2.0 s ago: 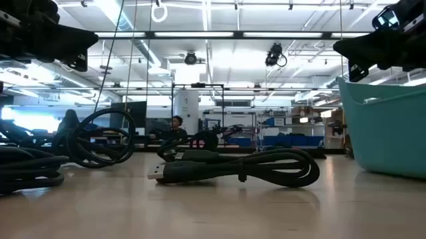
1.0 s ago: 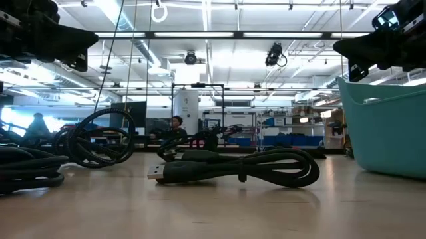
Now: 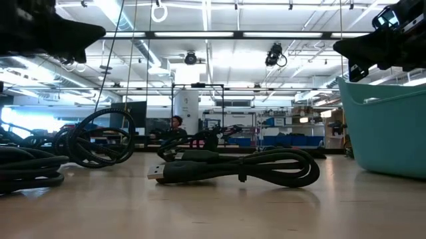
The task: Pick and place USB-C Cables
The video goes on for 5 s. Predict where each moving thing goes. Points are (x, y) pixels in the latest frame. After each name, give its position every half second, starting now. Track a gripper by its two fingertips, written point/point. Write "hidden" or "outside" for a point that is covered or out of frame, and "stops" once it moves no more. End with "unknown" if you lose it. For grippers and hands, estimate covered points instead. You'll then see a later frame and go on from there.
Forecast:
robot's left gripper: (106, 34)/(104, 32) (111, 49)/(111, 45) (109, 45)/(109, 42) (109, 44)/(109, 41) (108, 26)/(107, 22) outside outside outside outside outside outside
robot's right gripper: (335, 45)/(334, 46) (335, 40)/(334, 42) (343, 2)/(341, 5) outside/(342, 1) outside outside (333, 8)/(334, 10) (343, 54)/(350, 58) (352, 86)/(364, 87) (345, 107)/(357, 106) (350, 129)/(362, 129)

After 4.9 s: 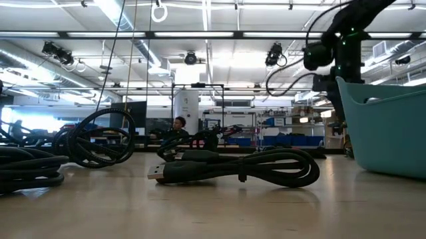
thin black coiled cable: (361, 149) (361, 149) (361, 149) (361, 149) (361, 149) (361, 149) (353, 151) (340, 152) stops
robot's right gripper: (346, 123)/(358, 122) (356, 138)/(368, 137) (347, 136)/(361, 137) (340, 135)/(354, 137) (337, 135)/(353, 137) (359, 152)/(382, 154) (338, 151)/(359, 156) (330, 149)/(350, 155) (311, 141)/(329, 149) (292, 110)/(307, 118) (326, 107)/(341, 109)

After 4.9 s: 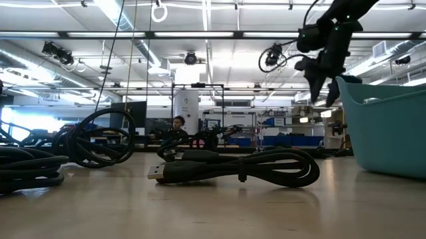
thin black coiled cable: (338, 152) (338, 152) (338, 152) (338, 152) (338, 152) (339, 151) (341, 150) (341, 150) (341, 150) (341, 150) (322, 115)
robot's right gripper: (317, 103)/(331, 107) (346, 124)/(363, 125) (355, 135)/(372, 135) (356, 144)/(375, 146) (349, 143)/(367, 145) (349, 143)/(358, 144) (354, 143)/(354, 144) (346, 142)/(357, 144) (340, 141)/(356, 144) (344, 141)/(353, 143) (349, 142)/(350, 142)

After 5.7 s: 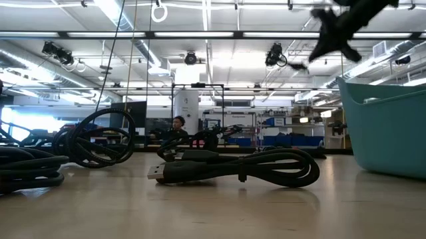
thin black coiled cable: (296, 65) (316, 23) hidden hidden hidden hidden hidden hidden hidden hidden hidden
robot's right gripper: (310, 54)/(310, 54) (325, 9)/(325, 9) outside outside outside outside outside outside (394, 84)/(408, 87) (308, 43)/(317, 48) (261, 60)/(269, 66)

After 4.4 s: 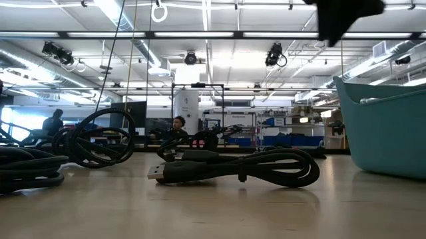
black bundled cable: (269, 153) (269, 153) (269, 153) (269, 153) (264, 153) (260, 153) (251, 126) (250, 78) (264, 25) hidden hidden
robot's right gripper: (319, 39)/(328, 44) (264, 53)/(272, 59) (259, 105)/(270, 109) (259, 146)/(275, 145) (257, 147)/(273, 146) (261, 164)/(274, 163) (263, 144)/(267, 144) (257, 73)/(260, 76) (296, 3)/(297, 10) outside outside

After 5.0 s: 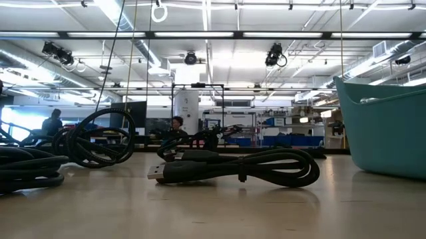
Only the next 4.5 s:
black bundled cable: hidden hidden (414, 49) (418, 71) (411, 89) hidden hidden hidden hidden hidden
teal plastic basket: (405, 128) (405, 128) (405, 128) (405, 128) (403, 129) (396, 130) (393, 130) (392, 130) (389, 129) (384, 128)

